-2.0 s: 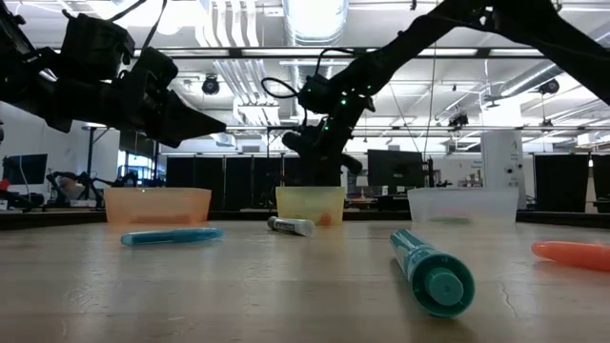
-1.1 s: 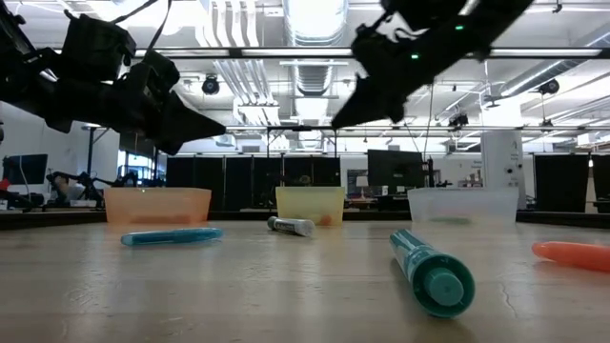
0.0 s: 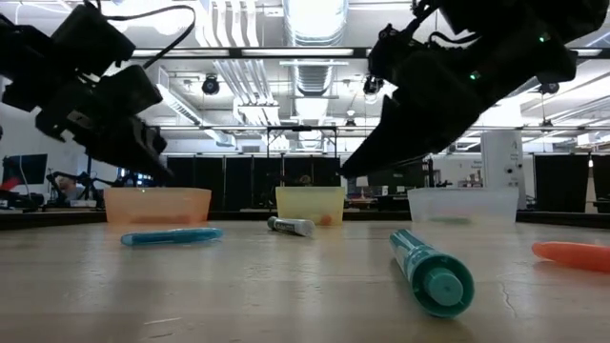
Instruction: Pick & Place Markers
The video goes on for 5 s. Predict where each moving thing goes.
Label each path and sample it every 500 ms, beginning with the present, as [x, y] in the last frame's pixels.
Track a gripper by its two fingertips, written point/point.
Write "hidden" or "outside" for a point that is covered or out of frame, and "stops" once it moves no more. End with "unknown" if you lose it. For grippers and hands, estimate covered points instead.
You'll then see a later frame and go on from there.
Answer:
black and white marker: hidden hidden hidden hidden hidden hidden [124, 120] [154, 100] [194, 73] [202, 69] [224, 60]
robot's left gripper: [170, 172]/[170, 172] [76, 194]/[73, 192] outside outside outside outside [147, 103]/[143, 100] [190, 44]/[185, 39] [214, 5]/outside [214, 3]/outside [226, 25]/[218, 12]
robot's right gripper: [342, 174]/[344, 176] [328, 162]/[331, 165] [331, 166]/[334, 168] [331, 166]/[334, 168] [332, 167]/[334, 169] [332, 167]/[335, 169] [326, 159]/[330, 161] [264, 101]/[271, 113] [188, 49]/[206, 72] [182, 53]/[192, 64] [217, 62]/[222, 67]

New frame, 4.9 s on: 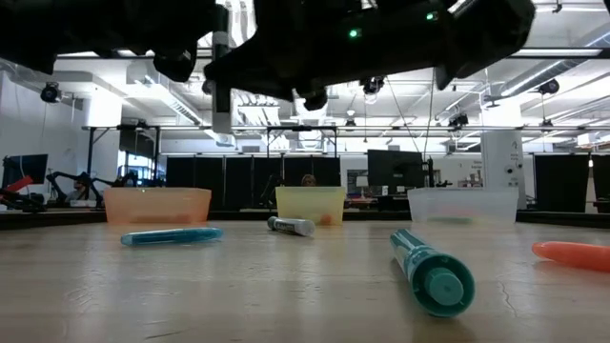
black and white marker: [221, 70] [234, 21] [222, 14] [232, 30] [208, 109] [191, 166] [177, 205] [172, 218] stops
robot's left gripper: [225, 20]/[217, 8] [224, 53]/[216, 42] [230, 35]/[221, 22] [241, 63]/[239, 60] [184, 140]/[186, 142] [160, 178]/[162, 181] [154, 182]/[158, 189] [143, 160]/[145, 163] [32, 182]/[32, 182] outside outside
robot's right gripper: [208, 71]/[212, 75] [227, 5]/[231, 12] outside outside/[241, 4] [269, 19]/[275, 25] [274, 30]/[274, 30] [274, 32]/[275, 32] [276, 23]/[276, 23] [307, 23]/[307, 23] stops

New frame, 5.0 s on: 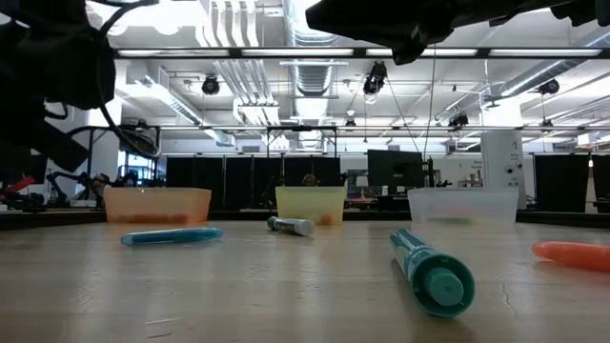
blue pen: hidden hidden [11, 223] [156, 186] [252, 84] [259, 61] [259, 61] [261, 52] [261, 52] [326, 81] [414, 135]
robot's left gripper: outside outside [1, 217]/[0, 218] [177, 161]/[177, 160] [254, 64]/[253, 62] [258, 38]/[257, 36] [258, 37]/[257, 35] [259, 31]/[258, 29] [259, 26]/[258, 24] [258, 38]/[255, 31] [249, 57]/[247, 53]
robot's right gripper: [308, 21]/[308, 21] [308, 21]/[308, 21] [307, 22]/[308, 22] [311, 32]/[311, 32] [312, 83]/[313, 84] [281, 61]/[281, 61] [261, 49]/[269, 61] [253, 39]/[260, 52] [253, 43]/[255, 47] [286, 60]/[288, 62] [417, 140]/[418, 139]

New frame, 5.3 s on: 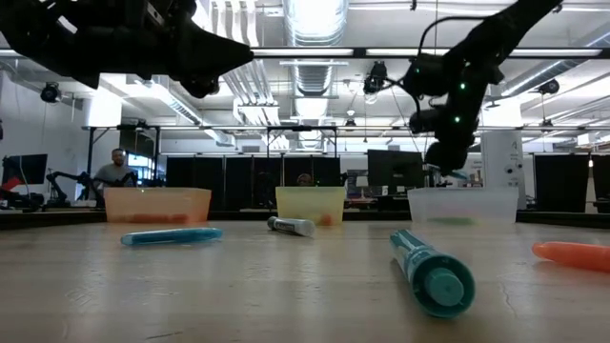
blue pen: [448, 172] [456, 202] [457, 218] stops
orange pen: [578, 255] [578, 255] [578, 255] [580, 255] [583, 255] [586, 255] [558, 233] [508, 198] [459, 162] [462, 177] [478, 203]
robot's left gripper: [249, 57]/[247, 54] [249, 57]/[247, 54] [242, 70]/[240, 67] [221, 104]/[221, 104] [222, 102]/[222, 102] [219, 109]/[219, 109] [219, 113]/[219, 113] stops
robot's right gripper: [443, 175]/[443, 173] [449, 187]/[454, 183] [468, 159]/[468, 159] [483, 135]/[483, 135] [589, 190]/[594, 194] [564, 230]/[573, 231] [555, 242]/[555, 241] [462, 131]/[463, 131] [431, 143]/[431, 142] [446, 188]/[447, 187] [457, 192]/[461, 188]

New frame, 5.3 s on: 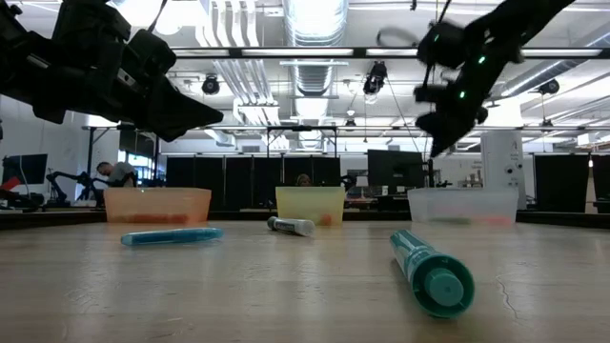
teal highlighter: [431, 272] [431, 272] [431, 272] [431, 272] [431, 272] [426, 271] [412, 267] [379, 259] [275, 141] [273, 119] [303, 167]
robot's left gripper: [219, 116]/[219, 116] [216, 143]/[216, 143] [205, 164]/[201, 161] [260, 157]/[250, 153] [320, 172]/[294, 180] [394, 178]/[368, 187] [404, 238]/[374, 254] [317, 271]/[301, 276] [266, 145]/[262, 147] [260, 122]/[263, 120] [298, 171]/[302, 168]
robot's right gripper: [434, 159]/[435, 159] [406, 106]/[406, 106] [399, 106]/[399, 106] stops

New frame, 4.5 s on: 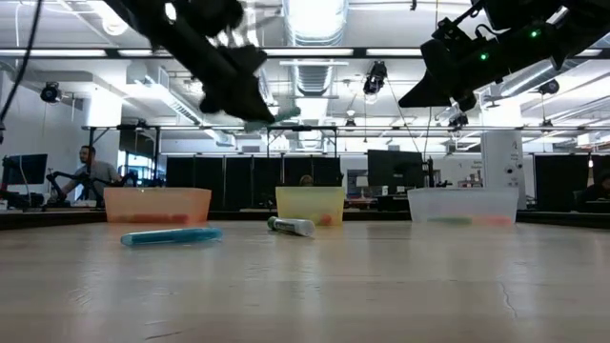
teal highlighter: [273, 119] [303, 167] [301, 191] [305, 215] stops
blue pen: [172, 236] [172, 236] [172, 236] [172, 236] [172, 236] [172, 236] [172, 236] [173, 235] [204, 199] [257, 96] [284, 85]
robot's left gripper: [260, 122]/[263, 120] [298, 171]/[302, 168] [287, 187]/[293, 183] [282, 146]/[287, 141] [250, 133]/[252, 130] [192, 166]/[189, 162] [166, 216]/[163, 213] [156, 237]/[154, 238] [179, 209]/[178, 209] [247, 115]/[247, 114] [277, 97]/[277, 96]
robot's right gripper: [399, 106]/[399, 106] [400, 108]/[400, 108] [400, 109]/[400, 109] [400, 109]/[400, 109] [400, 109]/[400, 109] [400, 109]/[400, 109] [400, 110]/[400, 110] [401, 111]/[401, 111] [401, 112]/[401, 112] [394, 113]/[394, 113] [365, 112]/[365, 112]

